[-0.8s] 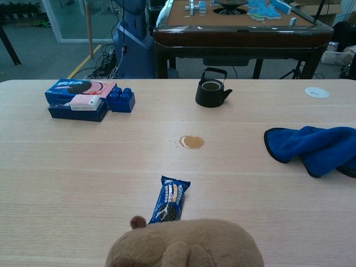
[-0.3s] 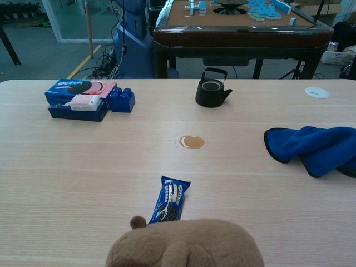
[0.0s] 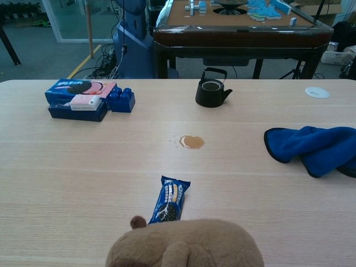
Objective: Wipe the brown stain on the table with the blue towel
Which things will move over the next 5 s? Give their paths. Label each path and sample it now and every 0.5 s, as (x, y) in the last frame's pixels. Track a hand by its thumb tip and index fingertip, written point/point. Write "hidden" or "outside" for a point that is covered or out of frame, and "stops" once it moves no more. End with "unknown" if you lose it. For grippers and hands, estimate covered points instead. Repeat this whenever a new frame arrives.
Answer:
blue towel: (316, 149) (316, 149) (316, 149) (310, 138) (260, 111) (210, 115) (195, 136) (201, 140) (208, 136) (198, 142) (181, 152)
five-fingered robot hand: outside outside (351, 157)/(332, 121) (318, 130)/(307, 109) (259, 99)/(251, 81) (206, 103)/(199, 86) (194, 130)/(187, 113) (207, 136)/(200, 120) (217, 133)/(210, 118) (200, 143)/(193, 127) (179, 157)/(172, 140)

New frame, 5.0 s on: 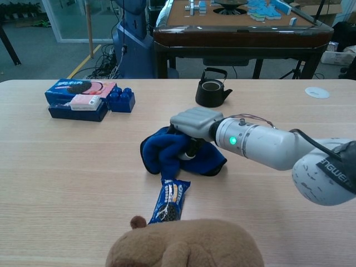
blue towel: (181, 152) (206, 138) (222, 129) (213, 132) (187, 149) (195, 146) (227, 125) (259, 111) (273, 114) (275, 122) (276, 125)
five-fingered robot hand: (179, 157)/(172, 140) (213, 137)/(206, 122) (231, 127)/(223, 112) (218, 136)/(210, 120) (190, 154)/(181, 137) (204, 145)/(196, 129) (238, 116)/(229, 102) (268, 96)/(260, 83) (280, 101)/(268, 72) (305, 101)/(288, 58) outside

